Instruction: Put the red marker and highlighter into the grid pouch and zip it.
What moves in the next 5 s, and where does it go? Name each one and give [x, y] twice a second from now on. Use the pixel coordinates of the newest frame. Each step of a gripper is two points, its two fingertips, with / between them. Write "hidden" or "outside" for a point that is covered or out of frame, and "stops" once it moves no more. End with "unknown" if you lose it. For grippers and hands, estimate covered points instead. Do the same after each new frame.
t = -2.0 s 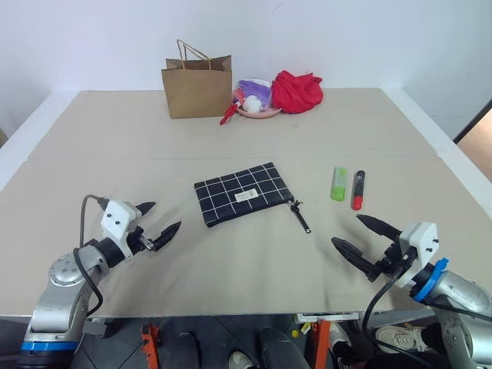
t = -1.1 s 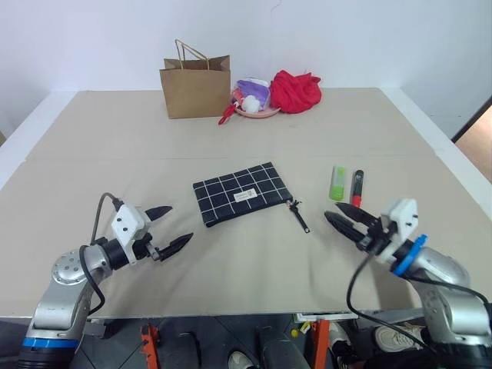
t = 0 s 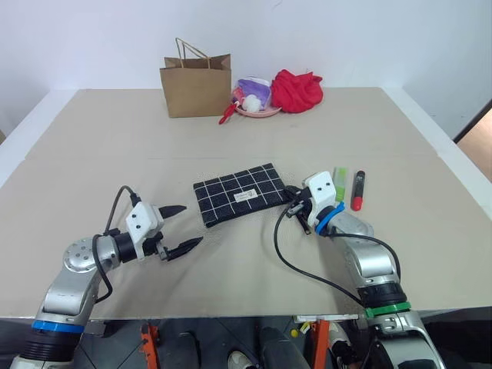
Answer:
black grid pouch: [243, 193] [243, 194] [244, 194] [244, 194] [245, 194] [244, 189] [246, 188] [247, 187] [252, 190] [254, 188] [256, 187]
left gripper: [187, 207]/[204, 237] [183, 197]/[197, 229] [179, 188]/[191, 221] [198, 201]/[205, 235] [214, 189]/[218, 221] [224, 202]/[224, 209] [226, 201]/[226, 207] [227, 200]/[228, 205] [232, 203]/[233, 207] [234, 201]/[234, 204] [236, 199]/[237, 203]
right gripper: [281, 193]/[285, 187] [278, 192]/[281, 186] [274, 191]/[277, 186] [273, 191]/[275, 186] [271, 191]/[274, 187] [272, 193]/[274, 189] [287, 198]/[301, 190] [302, 203]/[328, 191] [288, 201]/[317, 188] [291, 202]/[306, 196] [293, 199]/[298, 196]

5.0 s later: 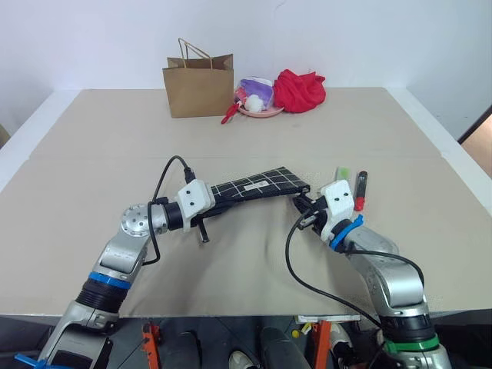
black grid pouch: [256, 187] [256, 189] [258, 190] [261, 190] [262, 188] [261, 188] [265, 190] [265, 189] [265, 189] [265, 191] [267, 193]
red and black marker: [361, 191] [361, 191] [361, 191] [361, 191] [361, 191] [361, 191] [360, 191] [363, 191] [365, 191] [369, 187] [379, 181]
right gripper: [293, 199]/[298, 196] [274, 203]/[278, 200] [259, 206]/[263, 202] [245, 208]/[248, 204] [238, 217]/[251, 199] [299, 214]/[327, 205] [340, 201]/[369, 200] [347, 199]/[369, 199] [354, 197]/[370, 197] [367, 197]/[379, 195] [381, 198]/[394, 193]

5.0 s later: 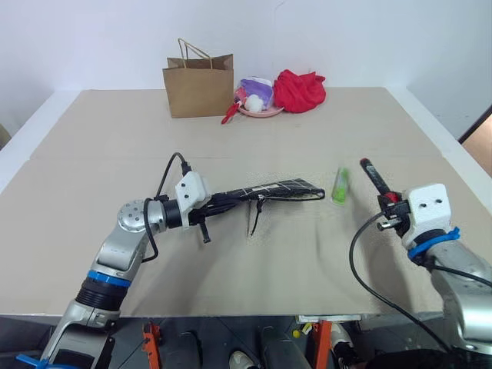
black grid pouch: [267, 193] [269, 195] [270, 198] [271, 200] [271, 201] [272, 200] [275, 198] [275, 197] [276, 202] stops
red and black marker: [379, 181] [354, 193] [335, 205] [327, 210] [330, 212] [320, 210] [295, 201] [285, 200] [289, 205] stops
left gripper: [240, 198]/[241, 202] [242, 198]/[243, 203] [243, 199]/[244, 204] [244, 200]/[245, 205] [245, 201]/[246, 206] [247, 203]/[248, 207] [251, 205]/[251, 210] stops
right gripper: [381, 198]/[394, 193] [359, 206]/[370, 197] [344, 215]/[351, 203] [338, 221]/[343, 207] [341, 222]/[345, 209] [331, 221]/[334, 206] [305, 212]/[309, 192] [310, 207]/[325, 183] [322, 195]/[345, 183] [330, 190]/[354, 185] [337, 192]/[355, 189]

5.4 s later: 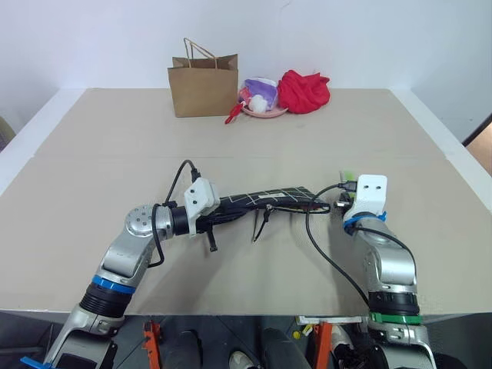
green highlighter: [348, 188] [344, 202] [337, 217] [333, 226] [329, 221] [321, 211] [303, 207] [291, 208] [285, 207] hidden hidden
right gripper: [342, 194]/[355, 192] [342, 210]/[352, 203] [339, 227]/[346, 213] [337, 239]/[342, 221] [332, 233]/[337, 216] [324, 224]/[331, 205] [310, 230]/[320, 201] [312, 241]/[321, 209] [292, 241]/[304, 216] [267, 224]/[284, 209] [264, 208]/[270, 201]

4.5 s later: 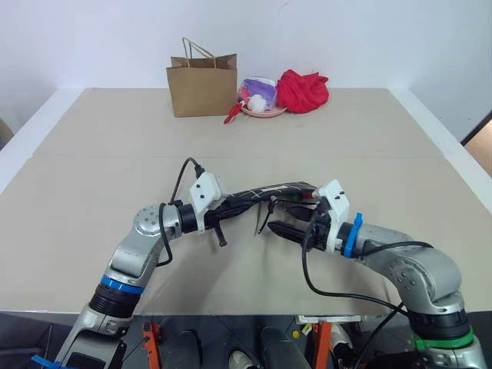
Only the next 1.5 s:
right gripper: [267, 224]/[284, 209] [264, 208]/[270, 201] [277, 203]/[281, 198] [316, 210]/[320, 205]

